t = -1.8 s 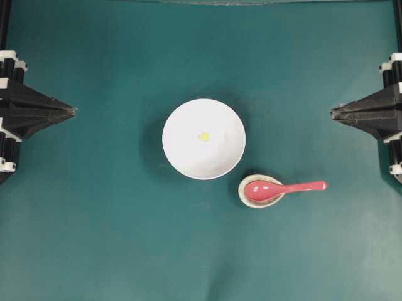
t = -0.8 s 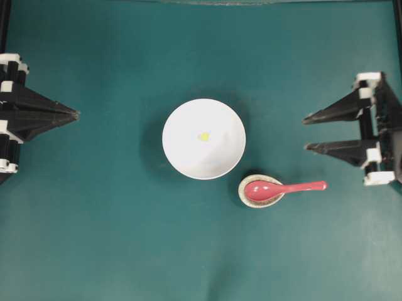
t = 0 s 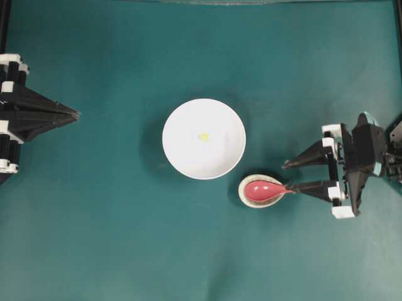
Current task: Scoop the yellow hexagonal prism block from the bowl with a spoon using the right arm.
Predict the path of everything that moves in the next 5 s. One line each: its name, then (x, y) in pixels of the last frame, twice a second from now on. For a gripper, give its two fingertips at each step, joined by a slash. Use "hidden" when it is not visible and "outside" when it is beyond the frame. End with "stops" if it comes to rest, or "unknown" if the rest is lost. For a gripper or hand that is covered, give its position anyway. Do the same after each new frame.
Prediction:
red spoon: (281, 189) (281, 189) (281, 189) (281, 189) (277, 180) (266, 157) (256, 135) (243, 130) (238, 130) (231, 131) (214, 131)
robot's right gripper: (290, 194)/(287, 158) (293, 202)/(291, 168) (295, 203)/(293, 171) (295, 197)/(293, 176) (300, 196)/(297, 173) (293, 168)/(291, 145) (273, 142)/(274, 120) (256, 135)/(260, 114) (250, 133)/(256, 114) (237, 135)/(244, 116) (214, 134)/(220, 115)

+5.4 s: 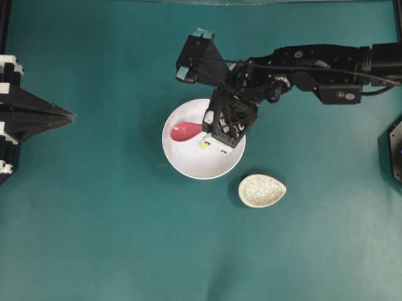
red spoon: (199, 129) (210, 120) (238, 129) (236, 135) (222, 139) (208, 141) (197, 133) (205, 128) (235, 137) (237, 145) (230, 147)
yellow hexagonal block: (204, 144) (204, 144) (204, 144) (204, 144) (202, 139) (200, 135) hidden (200, 135) stops
robot's right gripper: (203, 132)/(210, 113) (217, 123)/(224, 103) (250, 133)/(258, 113) (246, 140)/(255, 122) (227, 147)/(236, 130) (211, 144)/(219, 127) (197, 137)/(206, 119) (208, 130)/(217, 111) (241, 142)/(249, 121) (243, 148)/(251, 129) (237, 152)/(245, 133)

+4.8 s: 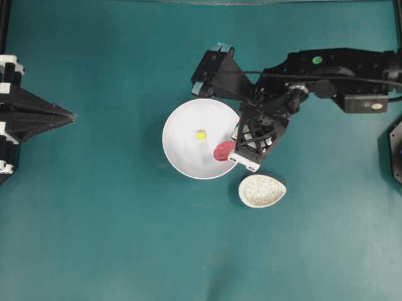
red spoon: (234, 147) (225, 146) (215, 143) (203, 138) (197, 136) (207, 133) (223, 130) (238, 126) (235, 128) (226, 130) (215, 131)
yellow hexagonal block: (200, 135) (200, 135) (200, 134) hidden hidden hidden hidden (200, 134) (200, 134) (200, 135) (193, 138)
robot's right gripper: (239, 150)/(248, 131) (232, 152)/(241, 134) (220, 151)/(228, 133) (204, 144)/(213, 125) (200, 140)/(208, 122) (216, 138)/(223, 118) (250, 133)/(258, 113) (247, 131)/(255, 111) (242, 133)/(250, 114) (235, 134)/(243, 115) (223, 135)/(230, 116)

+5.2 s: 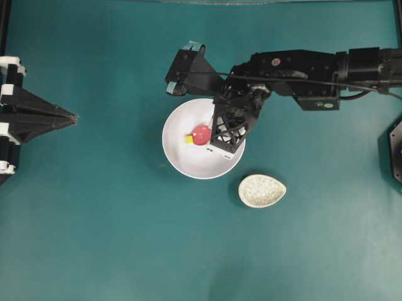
red spoon: (211, 132) (202, 131) (190, 127) (188, 120) (200, 128) (237, 157) (267, 178) (279, 184) (281, 188) (281, 189) (278, 189)
yellow hexagonal block: (189, 139) hidden hidden hidden hidden hidden (212, 144) stops
robot's right gripper: (219, 136)/(227, 117) (210, 137)/(217, 119) (196, 131)/(204, 112) (194, 125)/(202, 105) (198, 138)/(204, 117) (256, 166)/(258, 143) (287, 195)/(285, 174) (294, 193)/(294, 174) (297, 196)/(297, 178) (297, 203)/(297, 174) (296, 205)/(293, 171)

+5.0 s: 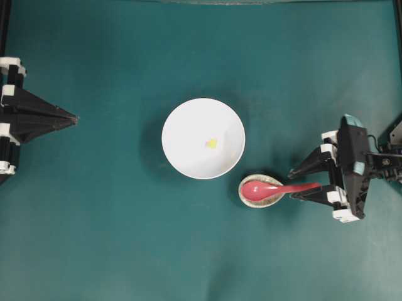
red spoon: (278, 189) (278, 189) (278, 189) (278, 189) (278, 189) (277, 190) (276, 184) (271, 164) (262, 134) (247, 131) (240, 132)
robot's right gripper: (296, 204)/(293, 170) (296, 200)/(291, 165) (299, 207)/(294, 172) (297, 205)/(293, 171) (295, 205)/(292, 173) (295, 199)/(293, 178) (298, 201)/(295, 179) (291, 174)/(289, 150) (281, 140)/(281, 117) (264, 131)/(263, 109) (253, 133)/(253, 111)

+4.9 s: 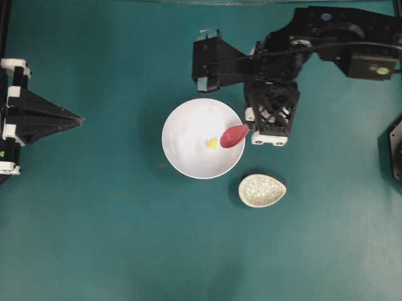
red spoon: (241, 132) (235, 133) (234, 135) (236, 137) (229, 136) (215, 137) (205, 138) (200, 138) (201, 136) (205, 132) (205, 125)
yellow hexagonal block: (212, 144) (212, 144) (210, 143) (206, 142) (202, 142) (189, 141) (178, 142) (172, 141) (173, 137) (178, 134) (180, 126)
robot's right gripper: (255, 132)/(255, 110) (247, 135)/(247, 114) (242, 136)/(242, 115) (250, 138)/(250, 118) (243, 138)/(243, 118) (225, 137)/(226, 117) (213, 138)/(214, 118) (208, 139)/(210, 119) (209, 138)/(211, 118) (213, 138)/(216, 118) (217, 133)/(220, 113)

